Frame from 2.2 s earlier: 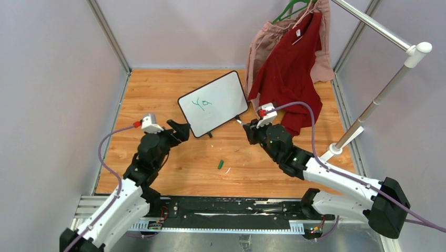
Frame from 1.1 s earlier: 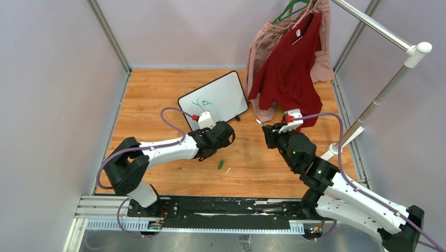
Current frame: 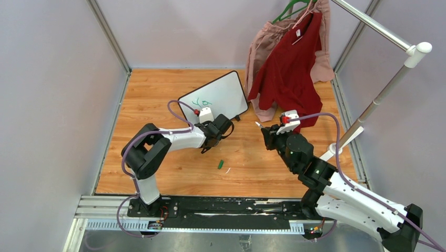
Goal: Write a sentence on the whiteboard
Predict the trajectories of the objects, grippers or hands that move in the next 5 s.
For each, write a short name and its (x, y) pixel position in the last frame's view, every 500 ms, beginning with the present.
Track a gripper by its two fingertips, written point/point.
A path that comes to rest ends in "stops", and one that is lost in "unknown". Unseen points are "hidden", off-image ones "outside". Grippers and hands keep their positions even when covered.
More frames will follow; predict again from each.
whiteboard: (213, 104) (214, 104) (215, 109) (214, 117) (220, 123) (225, 125) stops
white marker pen: (263, 129) (262, 130) (261, 132) (258, 135) (259, 135) (260, 134) (256, 133) (244, 130) (235, 128) (231, 127) (229, 126)
robot's left gripper: (208, 136)/(213, 134) (208, 134)/(210, 133) (204, 140)/(207, 139) (202, 148)/(205, 147) (209, 155)/(211, 154) (207, 156)/(224, 153) (189, 134)/(206, 132) (179, 136)/(192, 133) (187, 133)/(198, 132) (191, 132)/(200, 131) (190, 131)/(199, 130)
robot's right gripper: (263, 128)/(265, 127) (262, 129)/(264, 128) (261, 130)/(263, 130) (257, 133)/(259, 132) (257, 133)/(259, 132) (260, 133)/(262, 132) (257, 130)/(258, 130) (241, 125)/(243, 124) (233, 125)/(234, 124) (228, 125)/(230, 124) (227, 122)/(228, 121)

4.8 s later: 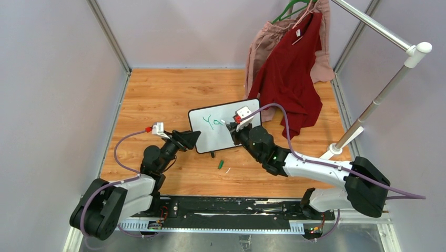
white marker pen: (229, 127) (228, 125) (228, 125) (229, 126) (230, 126) (230, 125) (231, 124) (233, 123) (237, 122) (241, 125) (243, 128)
robot's left gripper: (191, 131)/(199, 131) (190, 131)/(199, 131) (191, 131)/(199, 131) (191, 131)/(199, 132) (192, 133)/(199, 133) (194, 133)/(200, 133) (186, 128)/(195, 128) (186, 140)/(196, 137) (176, 122)/(188, 121) (188, 87)/(203, 93) (207, 92)/(216, 101)
robot's right gripper: (227, 124)/(229, 123) (226, 122)/(228, 122) (227, 123)/(229, 123) (228, 124)/(229, 123) (228, 125)/(230, 124) (229, 124)/(230, 123) (230, 122)/(232, 121) (230, 122)/(231, 121) (237, 122)/(238, 121) (248, 125)/(249, 124) (245, 129)/(247, 127)

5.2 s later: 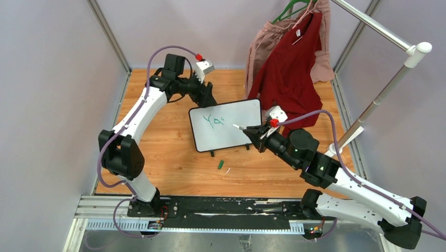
white marker pen: (243, 129) (240, 127) (237, 125) (235, 125) (233, 127) (232, 129) (231, 128) (229, 125) (229, 126) (231, 127) (233, 128)
robot's left gripper: (210, 94)/(217, 104) (215, 104)/(219, 109) (217, 108)/(219, 110) stops
robot's right gripper: (244, 129)/(245, 128) (240, 127)/(241, 125) (237, 123)/(239, 122) (232, 124)/(234, 123) (233, 125)/(235, 124) (231, 128)/(232, 127) (228, 124)/(230, 123) (228, 123)/(230, 122) (228, 123)/(230, 122) (230, 125)/(231, 124) (233, 127)/(234, 126)

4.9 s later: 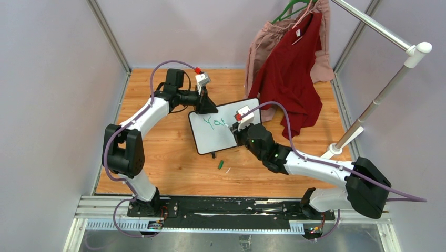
white marker pen: (232, 129) (235, 126) (234, 123) (240, 120) (243, 120) (242, 120) (241, 122) (243, 123) (247, 122) stops
robot's right gripper: (231, 127)/(233, 126) (235, 125)/(237, 124) (233, 120)/(234, 119) (239, 118)/(240, 117) (242, 117)/(244, 116) (241, 116)/(243, 116) (239, 120)/(241, 119) (243, 122)/(245, 121) (248, 120)/(250, 120) stops

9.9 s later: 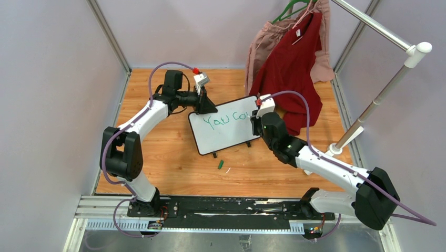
white marker pen: (253, 120) (253, 116) (255, 115) (257, 117) (248, 127) (230, 141) (218, 148) stops
robot's right gripper: (252, 118)/(254, 117) (252, 114)/(254, 114) (254, 113)/(256, 112) (256, 117)/(258, 117) (251, 118)/(253, 117) (221, 145)/(223, 144) (216, 142)/(217, 141) (214, 138)/(215, 137) (214, 139)/(216, 138) (216, 142)/(217, 141) (217, 144)/(218, 143)

